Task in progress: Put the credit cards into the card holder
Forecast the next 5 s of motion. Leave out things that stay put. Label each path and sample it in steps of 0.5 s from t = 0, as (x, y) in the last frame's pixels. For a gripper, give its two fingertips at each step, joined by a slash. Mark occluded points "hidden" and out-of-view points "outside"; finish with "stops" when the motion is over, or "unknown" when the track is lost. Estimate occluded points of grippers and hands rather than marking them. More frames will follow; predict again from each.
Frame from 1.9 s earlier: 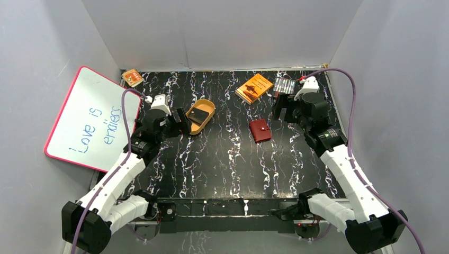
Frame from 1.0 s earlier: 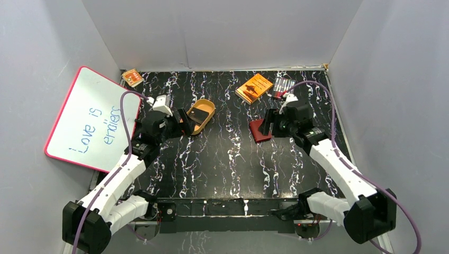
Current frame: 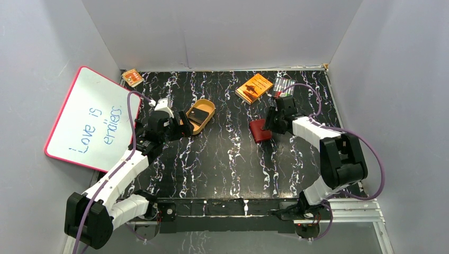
red card holder: (260, 131) (259, 131) (256, 137) (246, 154) (242, 162) stops
robot's left gripper: (175, 130)/(193, 126) (175, 130)/(193, 126) (176, 130)/(193, 126) (179, 129)/(196, 126) (194, 143)/(207, 136) (219, 156)/(231, 151) (228, 158)/(236, 154) (231, 159)/(236, 157) stops
robot's right gripper: (264, 128)/(272, 130) (264, 133)/(268, 134) (265, 141)/(265, 141) (253, 162)/(253, 162) (249, 159)/(254, 160) (244, 159)/(249, 159) (244, 161)/(251, 160) (242, 162)/(250, 160) (242, 162)/(251, 159) (244, 160)/(248, 159) (246, 159)/(246, 159)

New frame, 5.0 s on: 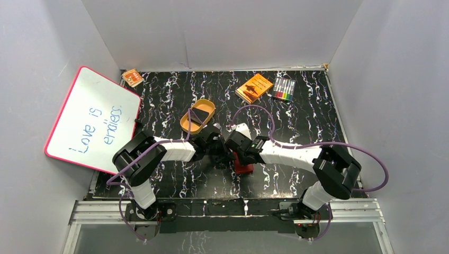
red card holder: (243, 162) (244, 161) (243, 161) (241, 161) (237, 161) (236, 161) (230, 162) (232, 163) stops
robot's left gripper: (234, 159)/(235, 158) (234, 158)/(235, 158) (228, 161)/(238, 155) (224, 162)/(236, 155) (225, 160)/(237, 153) (224, 158)/(236, 152) (225, 159)/(229, 157) (222, 162)/(223, 162) (221, 164)/(222, 163) (220, 164)/(222, 163) (211, 166)/(220, 163)
robot's right gripper: (246, 159)/(246, 159) (252, 158)/(252, 158) (254, 154)/(254, 154) (245, 154)/(245, 154) (243, 153)/(243, 153) (242, 153)/(242, 153) (242, 153)/(242, 153) (256, 164)/(261, 165) (240, 157)/(249, 156) (228, 164)/(235, 163) (236, 168)/(239, 167)

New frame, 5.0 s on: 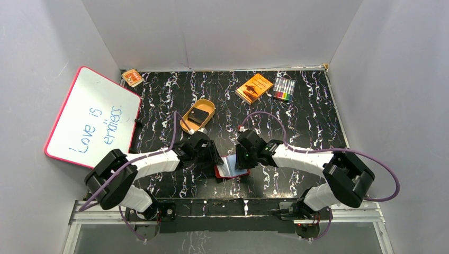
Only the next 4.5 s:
robot's left gripper: (214, 165)/(223, 162) (211, 159)/(221, 156) (217, 153)/(225, 150) (214, 152)/(222, 148) (216, 159)/(223, 155) (214, 167)/(217, 166) (216, 165)/(217, 165) (220, 163)/(220, 162) (221, 162)/(222, 162) (222, 161)/(224, 161)
robot's right gripper: (236, 168)/(239, 167) (236, 168)/(239, 167) (231, 166)/(235, 165) (224, 170)/(226, 169) (222, 171)/(224, 171) (223, 170)/(226, 170) (240, 164)/(248, 164) (243, 169)/(250, 170) (240, 168)/(246, 168) (240, 170)/(241, 170)

